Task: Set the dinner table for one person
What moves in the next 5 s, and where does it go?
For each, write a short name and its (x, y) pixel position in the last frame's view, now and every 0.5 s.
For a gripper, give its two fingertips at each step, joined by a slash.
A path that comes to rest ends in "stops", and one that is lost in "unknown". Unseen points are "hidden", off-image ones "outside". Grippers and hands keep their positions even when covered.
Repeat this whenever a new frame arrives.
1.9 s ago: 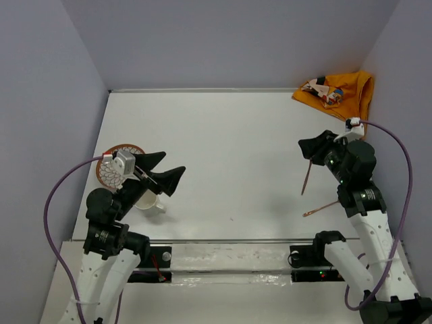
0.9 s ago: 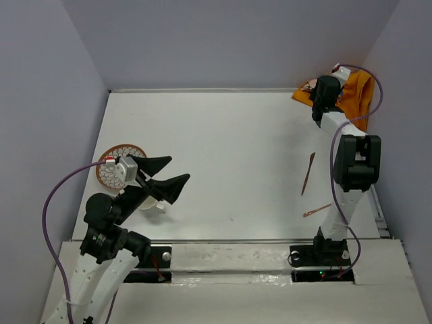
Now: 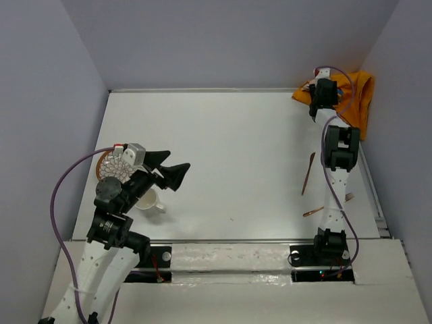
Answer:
orange Mickey Mouse placemat: (339, 98) (339, 96) (302, 76) (257, 125) (248, 150) (254, 153) (255, 152) (254, 138) (242, 79) (233, 120) (232, 142)
robot's left gripper: (170, 151)/(189, 163) (167, 149)/(186, 159) (162, 148)/(182, 158) (162, 149)/(182, 154) (188, 156)/(201, 156) (214, 176)/(227, 178) (209, 181)/(222, 185) (208, 141)/(208, 141) (179, 46)/(179, 46) (175, 149)/(177, 148) (169, 151)/(180, 148)
robot's right gripper: (323, 97)/(336, 96) (332, 91)/(332, 91) (295, 38)/(295, 38) (266, 131)/(266, 131) (279, 130)/(279, 130) (277, 137)/(277, 137) (277, 136)/(277, 136) (277, 128)/(277, 128) (291, 44)/(291, 44) (268, 151)/(268, 151) (265, 153)/(277, 151)

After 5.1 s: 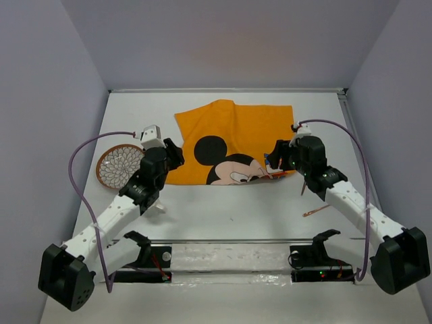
robot's left gripper: (170, 151)/(180, 148) (183, 167)/(195, 166) (182, 175)/(195, 174) (184, 172)/(197, 171) (179, 160)/(193, 158) (146, 135)/(162, 132) (141, 137)/(158, 135) (143, 134)/(159, 132) (148, 134)/(163, 133) (149, 134)/(164, 132) (152, 134)/(166, 132)
robot's right gripper: (267, 157)/(279, 156) (279, 169)/(288, 171) (295, 168)/(302, 173) (299, 166)/(299, 166) (292, 164)/(310, 174) (212, 143)/(220, 141) (177, 137)/(187, 132) (177, 140)/(179, 140) (168, 130)/(168, 130) (196, 114)/(201, 115) (241, 173)/(247, 171)

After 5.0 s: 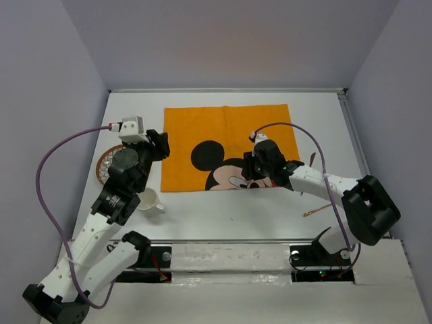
white mug: (148, 202) (148, 202) (148, 202) (148, 202) (148, 202) (148, 202) (148, 202) (148, 202) (148, 202) (155, 200) (223, 141)
robot's left gripper: (152, 134)/(166, 132) (152, 133)/(166, 132) (153, 133)/(166, 133) (152, 133)/(166, 133) (148, 133)/(162, 132) (148, 133)/(162, 132) (148, 133)/(162, 132) (113, 137)/(138, 130) (104, 139)/(129, 131) (102, 139)/(127, 130) (108, 137)/(133, 130)
robot's right gripper: (241, 173)/(247, 171) (228, 184)/(232, 182) (225, 188)/(228, 187) (231, 192)/(235, 189) (217, 184)/(220, 182) (210, 193)/(213, 191) (208, 193)/(216, 188) (166, 179)/(181, 168) (147, 192)/(159, 183) (155, 188)/(155, 188) (234, 112)/(234, 112)

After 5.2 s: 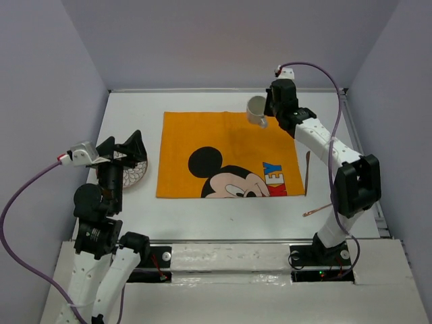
white mug: (257, 111) (277, 114) stops
patterned plate with brown rim: (122, 166) (122, 166) (122, 166) (122, 166) (122, 166) (122, 166) (122, 166) (123, 166) (126, 166) (131, 161) (187, 144)
robot's left gripper: (113, 136)/(138, 130) (119, 134)/(144, 129) (119, 134)/(144, 129) (119, 134)/(144, 129) (116, 134)/(141, 128) (116, 134)/(140, 128) (116, 134)/(140, 129) (112, 135)/(136, 130) (110, 136)/(134, 131) (96, 142)/(121, 136) (104, 138)/(129, 133)
robot's right gripper: (266, 104)/(266, 104) (289, 111)/(289, 111) (288, 110)/(288, 110) (281, 99)/(292, 102) (188, 132)/(197, 131) (153, 160)/(162, 161) (142, 163)/(149, 166) (142, 165)/(145, 167) (148, 170)/(148, 170) (147, 160)/(147, 160) (214, 142)/(214, 142)

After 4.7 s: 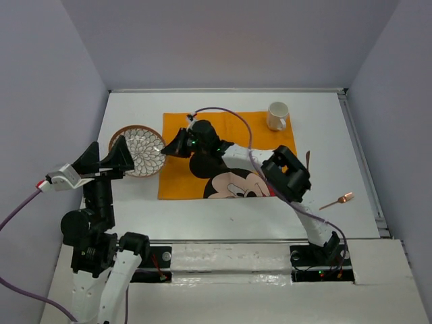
patterned plate with brown rim: (137, 151) (220, 138) (227, 146) (227, 149) stops
copper knife: (307, 173) (307, 173) (307, 173) (307, 173) (307, 173) (307, 173) (307, 173) (307, 173) (307, 172) (310, 169) (307, 161)
robot's left gripper: (96, 140)/(121, 135) (108, 136)/(133, 132) (110, 135)/(135, 132) (111, 135)/(136, 131) (112, 135)/(137, 131) (113, 134)/(138, 131) (115, 136)/(139, 134) (121, 138)/(144, 139) stops
robot's right gripper: (162, 151)/(162, 151) (239, 146)/(239, 146) (247, 153)/(247, 153) (245, 156)/(245, 156) (246, 156)/(246, 156) (243, 147)/(250, 153) (310, 158)/(314, 162) (311, 173)/(316, 176) (308, 176)/(314, 179) (309, 176)/(311, 177) (313, 172)/(313, 172)

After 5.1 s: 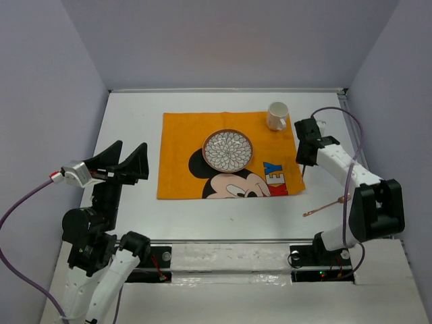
copper knife: (306, 159) (272, 152) (265, 152) stops
copper fork: (329, 205) (329, 205) (329, 205) (329, 205) (329, 205) (329, 205) (329, 205) (332, 192) (328, 176) (272, 161) (200, 153)
robot's left gripper: (121, 140)/(144, 142) (123, 138)/(147, 139) (124, 137)/(148, 138) (125, 137)/(148, 138) (125, 139)/(148, 141) (117, 149)/(139, 157) (114, 152)/(135, 160) (115, 152)/(137, 159) (121, 149)/(143, 154) (127, 143)/(151, 145) (130, 141)/(154, 141)
robot's right gripper: (307, 162)/(307, 162) (268, 150)/(268, 150) (265, 155)/(265, 155) (263, 155)/(269, 156) (283, 144)/(289, 146) (329, 183)/(338, 198) (326, 199)/(330, 207) (330, 195)/(330, 195) (338, 175)/(338, 175) (242, 142)/(242, 142) (187, 145)/(187, 145)

